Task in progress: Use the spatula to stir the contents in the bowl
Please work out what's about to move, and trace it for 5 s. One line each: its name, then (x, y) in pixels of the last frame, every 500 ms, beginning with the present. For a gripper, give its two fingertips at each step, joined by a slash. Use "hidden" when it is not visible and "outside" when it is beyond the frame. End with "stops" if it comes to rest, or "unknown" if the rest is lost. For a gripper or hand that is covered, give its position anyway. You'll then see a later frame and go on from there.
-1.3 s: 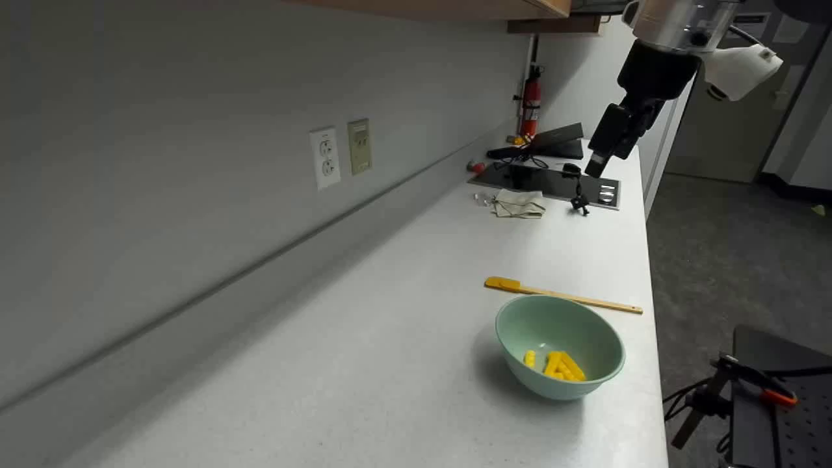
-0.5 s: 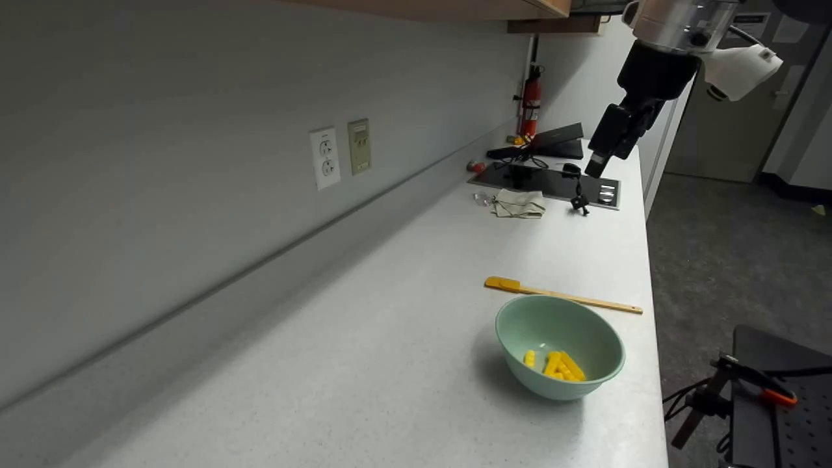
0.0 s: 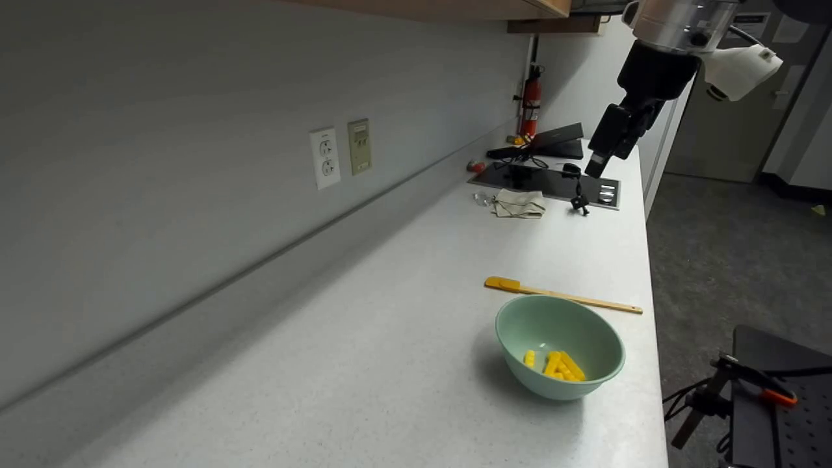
gripper: (618, 156)/(593, 174) (618, 156)/(593, 174) (619, 158)/(594, 175) (621, 159)/(596, 178) (606, 158)/(581, 177) (543, 173)/(516, 193) (547, 168)/(520, 187) (547, 169)/(520, 188) (556, 182)/(531, 203) (597, 209)/(575, 234) (633, 218)/(615, 244)

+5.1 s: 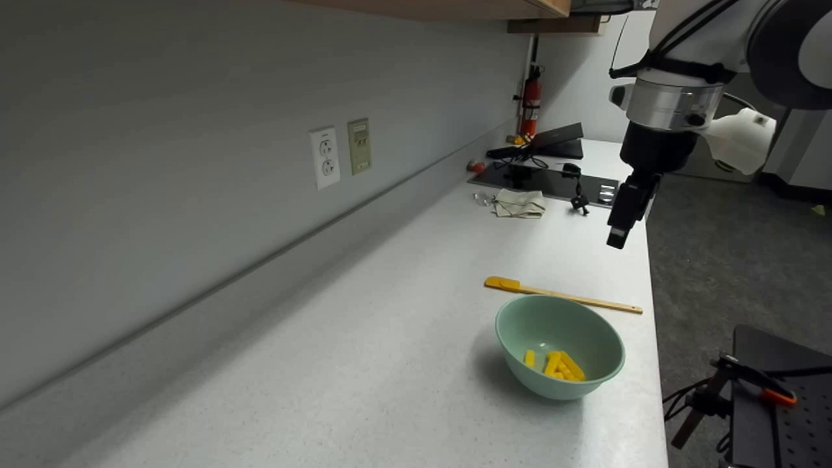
gripper: (633, 218)/(616, 244) (633, 219)/(616, 245) (629, 232)/(622, 260) (616, 251)/(614, 280) (601, 269)/(601, 298) (591, 273)/(592, 302) (592, 278)/(593, 307) (590, 285)/(591, 314) (589, 295)/(589, 318) (583, 298)/(582, 305) (591, 288)/(592, 295)

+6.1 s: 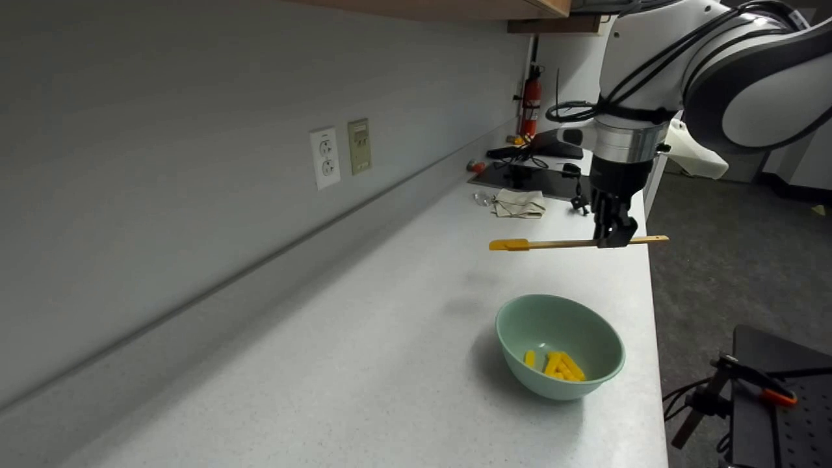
yellow spatula with wooden handle: (576, 243) (596, 265) (617, 288) (630, 307) (618, 313) (616, 306) (615, 299) (613, 305) (615, 315) (608, 312) (607, 306)
gripper: (600, 240)/(604, 248) (623, 250)/(630, 259) (659, 278)/(670, 287) (661, 290)/(673, 299) (637, 298)/(648, 306) (614, 285)/(624, 293) (637, 272)/(649, 279) (636, 279)/(649, 285) (634, 295)/(646, 301) (628, 288)/(640, 295) (614, 275)/(625, 281)

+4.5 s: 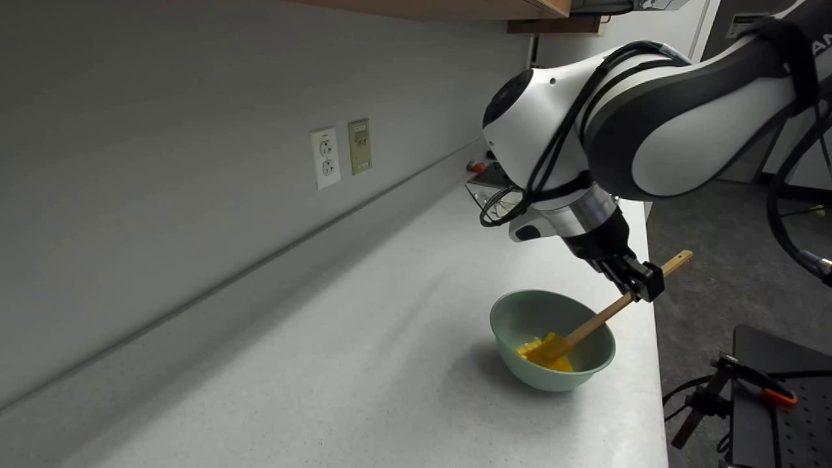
yellow spatula with wooden handle: (608, 312) (607, 306) (606, 302) (606, 308) (599, 306) (584, 290) (586, 286) (598, 302) (603, 313) (596, 314) (589, 305)
gripper: (629, 289)/(641, 296) (614, 275)/(625, 281) (633, 277)/(645, 283) (630, 285)/(642, 291) (618, 292)/(629, 298) (603, 265)/(614, 271) (607, 259)/(619, 266) (619, 275)/(632, 281) (621, 293)/(633, 299) (612, 290)/(624, 297) (607, 284)/(619, 290)

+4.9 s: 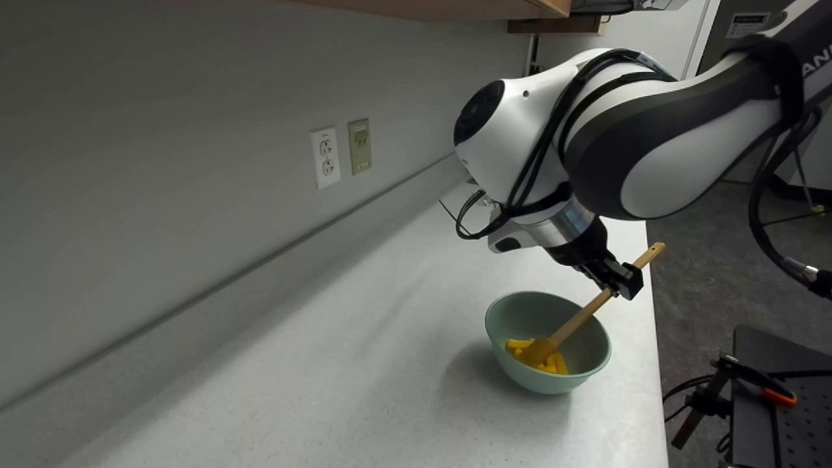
yellow spatula with wooden handle: (591, 307) (582, 300) (581, 298) (588, 302) (591, 312) (578, 321) (557, 305) (547, 295) (543, 295) stops
green bowl: (547, 342) (547, 342) (547, 342) (547, 342) (546, 340) (543, 332) (523, 327) (514, 326) (508, 326) stops
yellow toy fries: (537, 358) (537, 358) (537, 358) (537, 358) (536, 356) (534, 350) (515, 345) (507, 343) (502, 343) stops
gripper: (607, 285)/(619, 291) (602, 273)/(614, 280) (601, 271)/(613, 277) (608, 275)/(620, 281) (610, 298)/(622, 304) (600, 314)/(611, 321) (575, 290)/(585, 297) (565, 280)/(574, 287) (561, 280)/(570, 287) stops

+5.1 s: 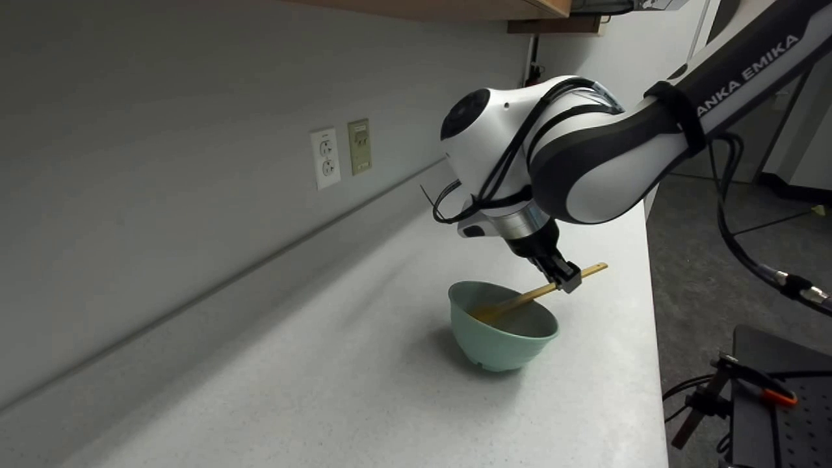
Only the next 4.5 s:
gripper: (555, 279)/(563, 286) (555, 279)/(564, 285) (556, 279)/(565, 285) (558, 278)/(567, 285) (558, 278)/(567, 285) (559, 280)/(568, 286) (567, 274)/(577, 280) (565, 263)/(575, 269) (557, 255)/(567, 263) (546, 246)/(565, 262)

